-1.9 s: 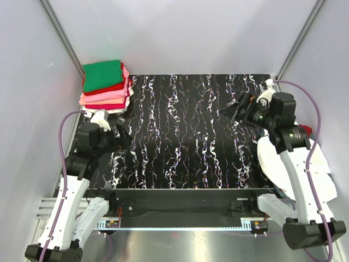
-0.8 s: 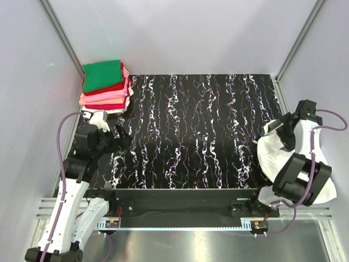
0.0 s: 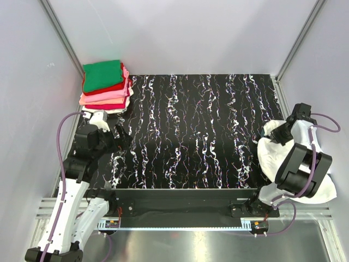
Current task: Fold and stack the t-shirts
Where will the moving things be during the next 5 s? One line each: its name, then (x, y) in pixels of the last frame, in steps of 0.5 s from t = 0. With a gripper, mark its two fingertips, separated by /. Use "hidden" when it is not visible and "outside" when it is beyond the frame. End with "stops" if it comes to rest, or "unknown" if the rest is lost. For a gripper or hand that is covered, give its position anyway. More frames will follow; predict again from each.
white printed t-shirt: (294, 164) (248, 118) (165, 85) (163, 124) (163, 124) (166, 125) (175, 129) (181, 135) stops
robot's left gripper: (113, 140)/(132, 137) (113, 140)/(131, 137) (111, 140)/(130, 137) (112, 142)/(130, 138) (108, 142)/(127, 137) (99, 142)/(118, 136) (95, 144)/(114, 137) (113, 150)/(128, 142) (112, 159)/(124, 149) (109, 156)/(120, 146) (114, 147)/(118, 143)
robot's right gripper: (271, 140)/(271, 140) (217, 74)/(217, 74) (220, 71)/(229, 80) (217, 119)/(233, 129) (168, 165)/(185, 166) (158, 174)/(173, 172) (191, 173)/(191, 173) (228, 160)/(228, 160) (232, 158)/(232, 158) (229, 155)/(229, 155) (230, 156)/(230, 156)

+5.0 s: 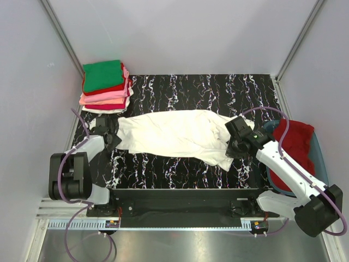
white printed t-shirt: (181, 135) (179, 133) (168, 142) (178, 151) (181, 148) (176, 145) (176, 145) (186, 138) (194, 133) stops
robot's left gripper: (114, 147)/(118, 143) (115, 140)/(115, 140) (87, 121)/(87, 121) (57, 118)/(57, 118) (107, 99)/(115, 93) (107, 112)/(123, 103) (116, 137)/(130, 130) (122, 136)/(135, 129) (130, 125)/(143, 119) (144, 135)/(157, 131) (141, 155)/(154, 152)
robot's right gripper: (230, 156)/(230, 156) (230, 153)/(230, 153) (255, 130)/(255, 130) (310, 123)/(310, 123) (223, 61)/(237, 63) (216, 88)/(233, 92) (188, 103)/(201, 108) (193, 102)/(204, 108) (215, 94)/(224, 104) (209, 100)/(219, 108) (215, 134)/(229, 142)

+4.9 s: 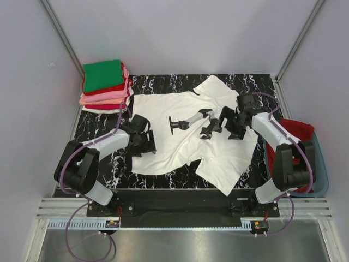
white printed t-shirt: (195, 133) (192, 134) (191, 134) (191, 134) (191, 134) (191, 134) (191, 133) (191, 132) (191, 131) (191, 133) (189, 139)
robot's left gripper: (141, 155)/(155, 152) (138, 156)/(150, 154) (125, 159)/(139, 154) (123, 177)/(136, 169) (123, 177)/(133, 170) (128, 167)/(128, 167) (119, 154)/(119, 154) (118, 142)/(118, 142) (118, 142)/(118, 142) (124, 159)/(124, 159) (120, 169)/(120, 169)
robot's right gripper: (214, 129)/(228, 137) (219, 128)/(235, 136) (226, 138)/(241, 148) (216, 149)/(232, 158) (217, 153)/(234, 162) (213, 172)/(230, 180) (216, 188)/(230, 194) (219, 184)/(223, 185) (222, 179)/(222, 179) (231, 177)/(231, 177) (234, 176)/(234, 176)

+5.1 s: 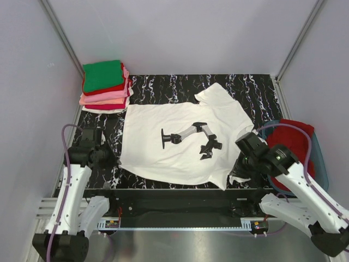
white printed t-shirt: (189, 141) (189, 136) (190, 131) (190, 129) (189, 128) (189, 128) (189, 128) (189, 128) (187, 129) stops
robot's left gripper: (120, 162)/(120, 162) (124, 147)/(124, 147) (125, 140)/(125, 140) (124, 137)/(124, 137) (121, 137)/(122, 136) (110, 131)/(122, 125) (121, 162)/(131, 153) (122, 158)/(131, 149) (119, 153)/(119, 153) (113, 160)/(120, 151) (105, 146)/(117, 138)
robot's right gripper: (232, 174)/(232, 174) (231, 137)/(231, 137) (230, 126)/(230, 126) (229, 122)/(229, 122) (227, 121)/(227, 121) (227, 120)/(244, 123) (239, 152)/(251, 161) (246, 153)/(247, 153) (249, 149)/(249, 149) (244, 143)/(252, 150) (224, 134)/(232, 140)

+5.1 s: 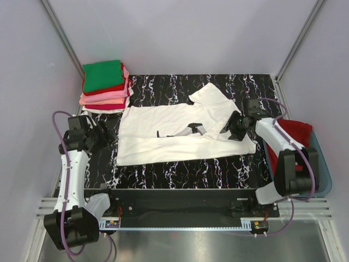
robot's left gripper: (105, 146)/(117, 138) (105, 146)/(117, 139) (105, 146)/(117, 138) (105, 147)/(117, 139) (105, 147)/(117, 139) (105, 147)/(116, 139) (105, 147)/(116, 139) (106, 147)/(118, 139) (106, 147)/(118, 140) (106, 148)/(118, 140) (116, 137)/(127, 131)
robot's right gripper: (221, 132)/(229, 138) (211, 131)/(218, 136) (211, 132)/(219, 137) (211, 132)/(218, 137) (207, 131)/(214, 135) (193, 99)/(199, 104) (206, 84)/(213, 88) (215, 83)/(223, 88) (207, 84)/(212, 87) (206, 89)/(206, 89) (220, 86)/(220, 86)

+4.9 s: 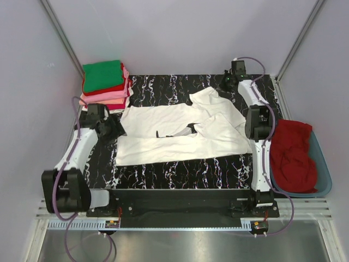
white printed t-shirt: (185, 130) (185, 131) (187, 130) (187, 130) (187, 130) (187, 130) (187, 130) (187, 136) (187, 140) stops
robot's left gripper: (114, 140)/(125, 134) (120, 115)/(131, 109) (129, 109)/(139, 105) (131, 106)/(139, 103) (136, 106)/(137, 105) (136, 109)/(136, 109) (130, 109)/(130, 109) (126, 120)/(126, 120) (116, 131)/(128, 129) (118, 129)/(132, 126) (124, 130)/(136, 127)
robot's right gripper: (216, 89)/(216, 89) (231, 90)/(231, 90) (238, 96)/(238, 96) (237, 97)/(237, 97) (236, 97)/(236, 97) (233, 94)/(233, 94) (236, 96)/(236, 96) (240, 112)/(240, 112) (243, 128)/(249, 132) (237, 123)/(246, 129) (210, 118)/(220, 122)

